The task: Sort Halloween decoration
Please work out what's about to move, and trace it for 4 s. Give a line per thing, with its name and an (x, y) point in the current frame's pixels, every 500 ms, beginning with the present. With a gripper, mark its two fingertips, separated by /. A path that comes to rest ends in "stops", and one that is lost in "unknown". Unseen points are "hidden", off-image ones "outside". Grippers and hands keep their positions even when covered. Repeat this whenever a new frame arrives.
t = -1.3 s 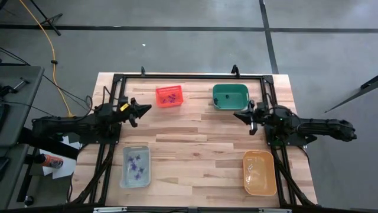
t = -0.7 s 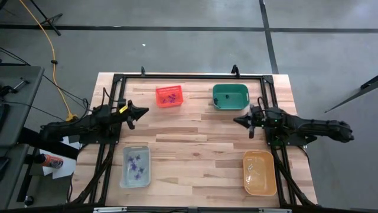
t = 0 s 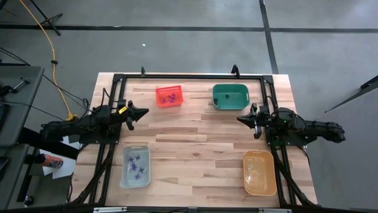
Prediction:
robot's left gripper: (149, 111)/(149, 111) (149, 116)/(149, 116) (151, 120)/(151, 120) stops

